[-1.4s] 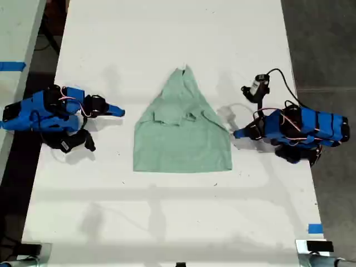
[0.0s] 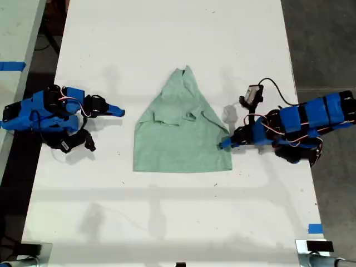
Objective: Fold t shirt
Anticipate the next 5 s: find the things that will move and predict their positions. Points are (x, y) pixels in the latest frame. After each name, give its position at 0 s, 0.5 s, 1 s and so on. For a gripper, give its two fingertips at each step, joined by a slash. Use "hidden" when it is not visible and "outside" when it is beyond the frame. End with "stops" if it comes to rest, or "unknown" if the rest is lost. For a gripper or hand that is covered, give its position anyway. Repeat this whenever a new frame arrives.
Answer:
robot's right gripper: (233, 146)/(225, 145) (233, 143)/(232, 143) (213, 131)/(212, 131) (195, 140)/(188, 142) (228, 131)/(227, 131) (239, 134)/(236, 135) stops

